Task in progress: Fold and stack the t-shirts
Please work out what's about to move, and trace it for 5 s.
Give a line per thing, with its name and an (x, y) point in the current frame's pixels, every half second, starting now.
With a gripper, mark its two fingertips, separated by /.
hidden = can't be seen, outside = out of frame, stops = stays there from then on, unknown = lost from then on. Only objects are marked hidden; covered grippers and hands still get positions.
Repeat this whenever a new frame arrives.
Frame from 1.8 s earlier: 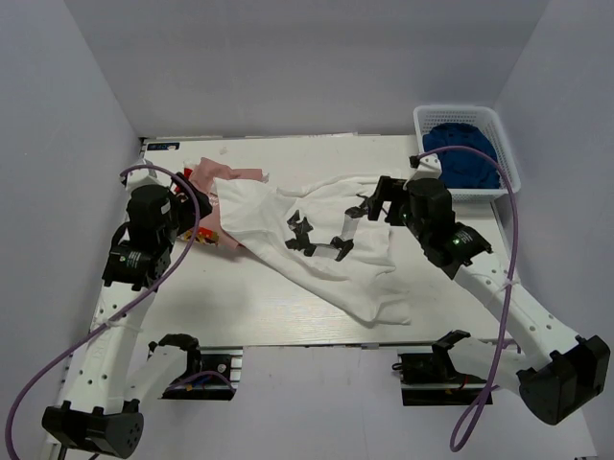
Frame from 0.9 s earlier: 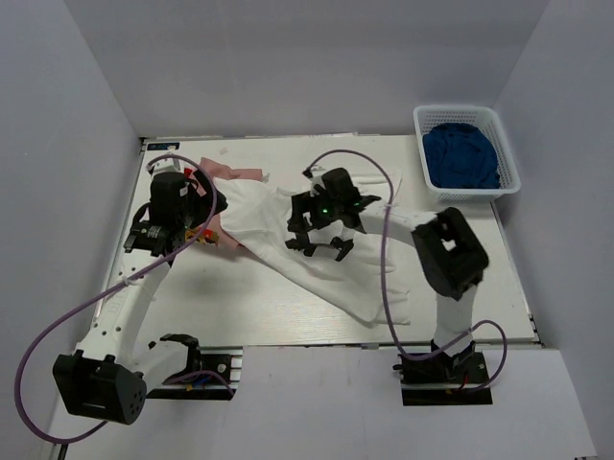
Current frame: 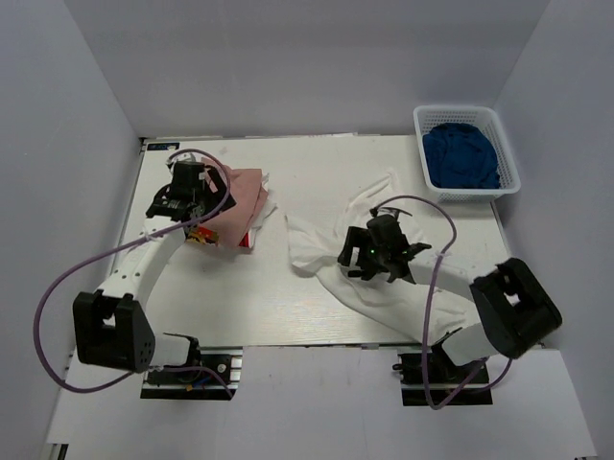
stack of folded shirts with pink top: (224, 206) (224, 206) (225, 205) (209, 188) (195, 173) (199, 173) (206, 177) (206, 177) (200, 175) (194, 167) (187, 158)
robot's left gripper: (201, 215)/(229, 201) (204, 193)/(234, 196) (216, 192)/(241, 201) (199, 176)/(224, 182) (188, 149)/(213, 153) (203, 147)/(224, 153) (213, 153)/(234, 158) (182, 160)/(208, 158) (178, 173)/(202, 170) (165, 154)/(187, 152) (162, 152)/(184, 145)
robot's right gripper: (339, 259)/(364, 263) (343, 263)/(370, 265) (339, 260)/(365, 262) (336, 252)/(363, 253) (336, 240)/(364, 241) (340, 237)/(367, 240) (343, 238)/(370, 241) (336, 241)/(362, 242) (334, 244)/(361, 245) (327, 235)/(353, 237) (324, 234)/(350, 234)

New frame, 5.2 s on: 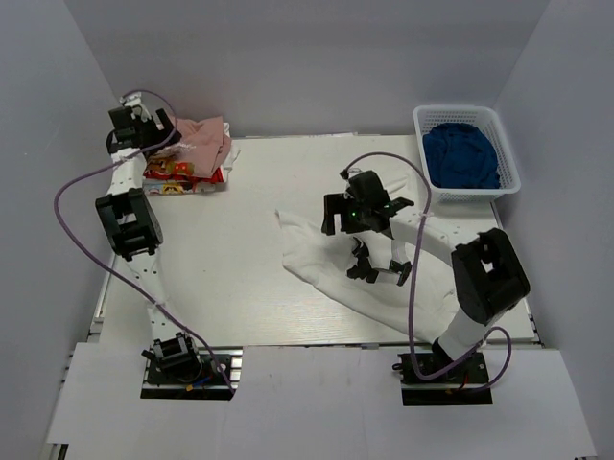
white t-shirt with robot arm print: (384, 263) (384, 263) (384, 263) (384, 263) (350, 254) (343, 252) (341, 252) (341, 252) (340, 252) (327, 226) (333, 165)
robot's left gripper: (157, 143)/(179, 134) (191, 132)/(215, 126) (269, 229)/(294, 226) (288, 221)/(288, 221) (232, 225)/(232, 225) (216, 234)/(216, 234) (202, 223)/(229, 211) (214, 225)/(238, 214) (235, 212)/(235, 212) (231, 166)/(231, 166) (141, 98)/(141, 98)
robot's right gripper: (322, 229)/(348, 226) (355, 229)/(384, 232) (406, 261)/(435, 275) (422, 275)/(450, 292) (414, 256)/(443, 269) (397, 252)/(425, 262) (374, 202)/(401, 206) (368, 178)/(393, 181) (377, 174)/(388, 176) (391, 155)/(391, 155) (502, 65)/(502, 65)

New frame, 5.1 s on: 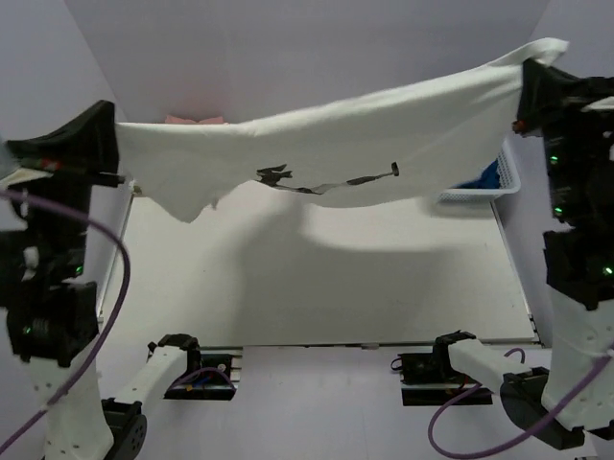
white t-shirt with robot arm print: (336, 149) (324, 217) (311, 260) (309, 264) (309, 264) (311, 256) (313, 237) (315, 220) stops
robot's left gripper: (108, 96)/(108, 96) (3, 100)/(3, 100) (219, 79)/(219, 79) (245, 152)/(268, 153) (235, 176)/(261, 173) (252, 197)/(277, 195) (260, 167)/(285, 165) (256, 157)/(282, 157) (244, 265)/(269, 257) (232, 342)/(258, 326) (245, 326)/(252, 322)
robot's right gripper: (532, 56)/(532, 56) outside (449, 144)/(449, 144) (392, 184)/(420, 187) (379, 192)/(406, 195) (376, 207)/(402, 213) (375, 172)/(399, 178) (368, 160)/(395, 163) (383, 183)/(411, 189) (379, 191)/(406, 196) (380, 209)/(407, 215)

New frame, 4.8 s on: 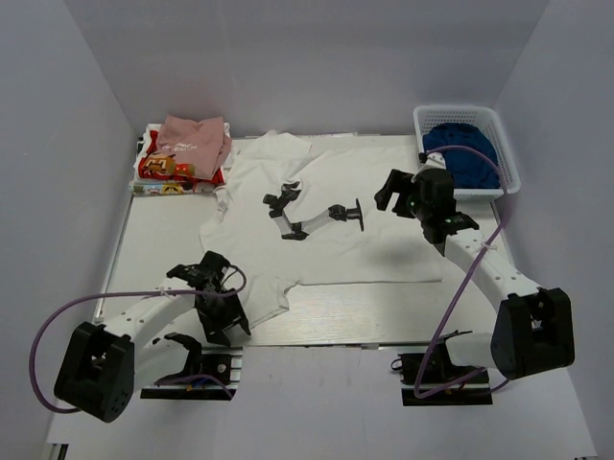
white t-shirt with robot arm print: (315, 220) (315, 220) (315, 219) (315, 216) (316, 213) (317, 206) (317, 193) stops
robot's left gripper: (231, 344)/(250, 333) (256, 321)/(256, 321) (264, 311)/(264, 311) (270, 288)/(270, 288) (260, 267)/(260, 267) (254, 228)/(254, 228) (243, 204)/(243, 204) (232, 195)/(256, 182) (235, 215)/(259, 202) (256, 220)/(280, 209) (275, 216)/(275, 216)
robot's right gripper: (377, 195)/(403, 200) (396, 221)/(423, 231) (411, 266)/(439, 281) (409, 269)/(428, 281) (419, 271)/(419, 271) (419, 243)/(419, 243) (413, 208)/(413, 208) (399, 188)/(421, 197) (369, 204)/(395, 209) (364, 209)/(390, 215) (367, 211)/(392, 217)

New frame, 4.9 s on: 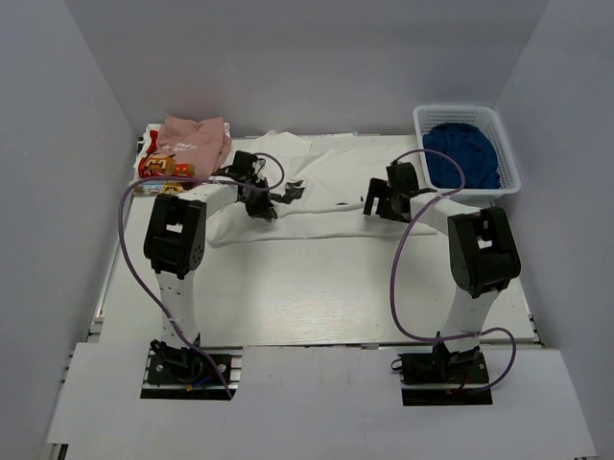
white t-shirt with robot arm print: (319, 189) (320, 188) (320, 188) (320, 188) (320, 188) (320, 188) (320, 188) (318, 191) (313, 230) (311, 248) (309, 244)
robot's left gripper: (275, 216)/(275, 216) (278, 187)/(278, 187) (265, 158)/(288, 168) (270, 196)/(292, 200) (274, 190)/(295, 192) (266, 162)/(288, 164) (241, 151)/(268, 150) (240, 217)/(265, 212) (223, 277)/(249, 263) (242, 271)/(267, 262) (251, 254)/(277, 247)
robot's right gripper: (367, 211)/(392, 217) (369, 211)/(395, 216) (369, 209)/(396, 214) (369, 212)/(396, 216) (370, 213)/(396, 217) (372, 211)/(398, 215) (382, 201)/(410, 206) (376, 214)/(403, 218) (380, 264)/(405, 272) (388, 243)/(416, 248) (387, 242)/(415, 247)

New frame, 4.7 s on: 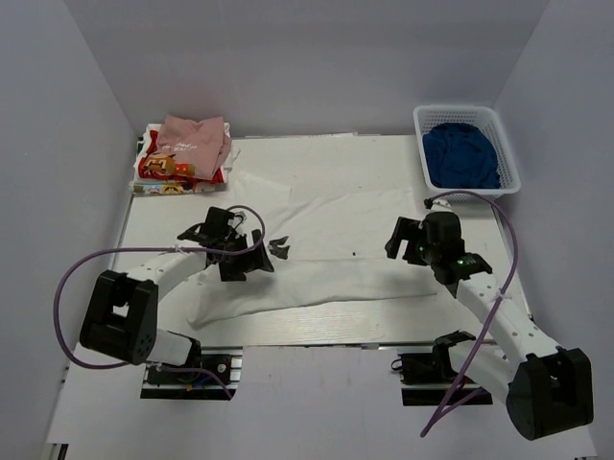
white t-shirt with robot arm print: (311, 248) (308, 242) (305, 236) (305, 236) (304, 237) (306, 251) stops
robot's left gripper: (247, 278)/(272, 269) (248, 236)/(275, 230) (249, 221)/(276, 217) (254, 224)/(280, 219) (253, 230)/(278, 225) (251, 251)/(276, 244) (242, 184)/(270, 178) (233, 182)/(258, 177) (250, 176)/(252, 176) (252, 179)/(252, 179) (250, 183)/(250, 183)
robot's right gripper: (387, 245)/(415, 250) (388, 240)/(416, 244) (388, 238)/(417, 243) (386, 240)/(415, 244) (371, 261)/(396, 265) (387, 272)/(414, 280) (396, 215)/(425, 225) (390, 201)/(418, 209) (384, 194)/(410, 202) (391, 185)/(415, 194) (395, 193)/(410, 198)

